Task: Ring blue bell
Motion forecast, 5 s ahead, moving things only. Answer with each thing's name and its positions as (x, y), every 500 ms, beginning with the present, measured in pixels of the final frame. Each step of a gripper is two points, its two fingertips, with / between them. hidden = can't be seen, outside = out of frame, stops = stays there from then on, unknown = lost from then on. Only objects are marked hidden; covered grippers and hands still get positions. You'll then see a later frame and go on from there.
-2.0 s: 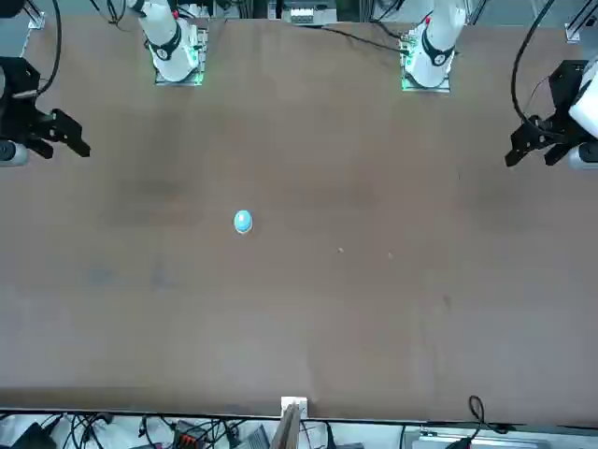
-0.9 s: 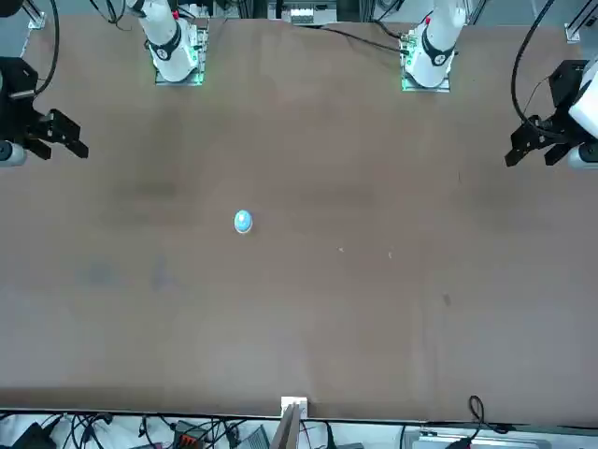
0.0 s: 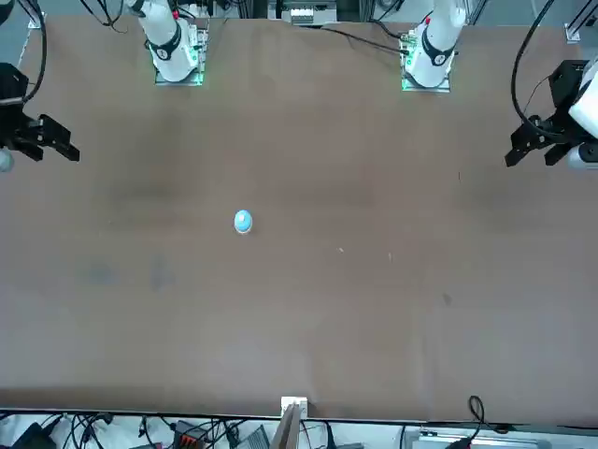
left gripper: (78, 160)/(39, 160) (78, 165)/(49, 165) (79, 170)/(58, 170) (87, 173)/(72, 173) (94, 176)/(86, 176) (128, 184)/(124, 184) (185, 197)/(182, 197) (223, 211)/(220, 211) (238, 213)/(236, 213) (243, 215)/(240, 215) (244, 216)/(241, 216)

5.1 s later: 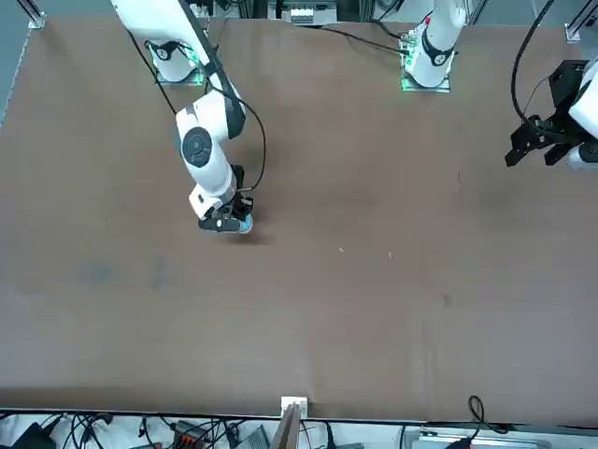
left gripper: (244, 216)/(241, 216) (244, 216)/(241, 216) (244, 216)/(241, 216) (244, 217)/(241, 217) (244, 219)/(241, 219) (244, 219)/(241, 219) (244, 219)/(241, 219) (244, 220)/(241, 220) (235, 215)/(233, 215) (203, 218)/(200, 217) (160, 211)/(157, 210)

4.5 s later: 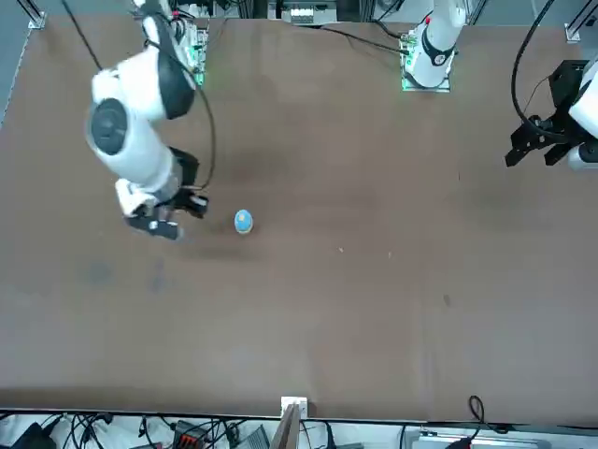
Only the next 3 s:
left gripper: (203, 218)/(200, 217) (160, 211)/(157, 210) (121, 205)/(118, 204) (98, 201)/(94, 200) (81, 190)/(68, 189) (80, 163)/(43, 162) (81, 152)/(44, 151)

